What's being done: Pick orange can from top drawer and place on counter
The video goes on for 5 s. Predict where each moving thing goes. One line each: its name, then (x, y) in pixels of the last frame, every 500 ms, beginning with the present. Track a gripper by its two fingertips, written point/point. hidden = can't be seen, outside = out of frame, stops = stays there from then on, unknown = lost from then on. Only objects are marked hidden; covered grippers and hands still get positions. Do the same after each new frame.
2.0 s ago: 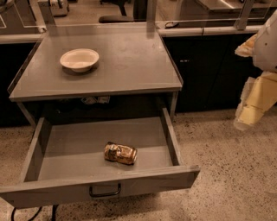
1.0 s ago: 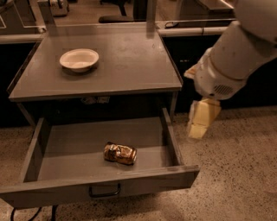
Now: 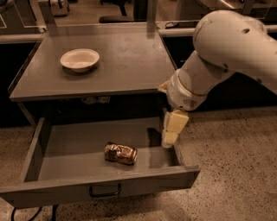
robot gripper with yellow fingers: (167, 145)/(159, 88) (138, 150)/(126, 93) (123, 155)/(110, 97) (119, 160)/(106, 105) (116, 163)/(105, 111) (113, 165)/(105, 114) (112, 165)/(109, 117) (113, 167)/(114, 121) (113, 170)/(114, 127) (112, 172)/(112, 134) (111, 171)/(111, 139)

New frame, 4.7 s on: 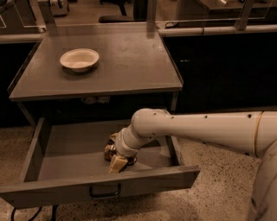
orange can: (120, 153) (120, 153) (120, 153) (122, 148) (128, 133) (134, 118) (137, 97) (137, 81) (134, 80) (126, 70) (124, 63)
robot gripper with yellow fingers: (112, 173)/(111, 137) (110, 170)/(110, 139) (109, 167)/(109, 142) (110, 160)/(110, 139) (115, 145)/(115, 123) (120, 130)/(119, 108) (121, 111)/(120, 86) (120, 97)/(118, 69) (118, 95)/(115, 69) (112, 84)/(109, 60) (110, 75)/(108, 52)

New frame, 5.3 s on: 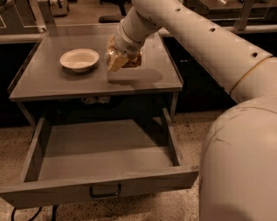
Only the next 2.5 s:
orange can: (124, 58) (122, 66) (121, 69) (121, 70) (121, 71) (120, 73)
robot gripper with yellow fingers: (110, 70)/(108, 47) (108, 78)/(106, 57) (108, 81)/(105, 60) (108, 82)/(105, 59) (111, 87)/(106, 52) (114, 93)/(106, 46)

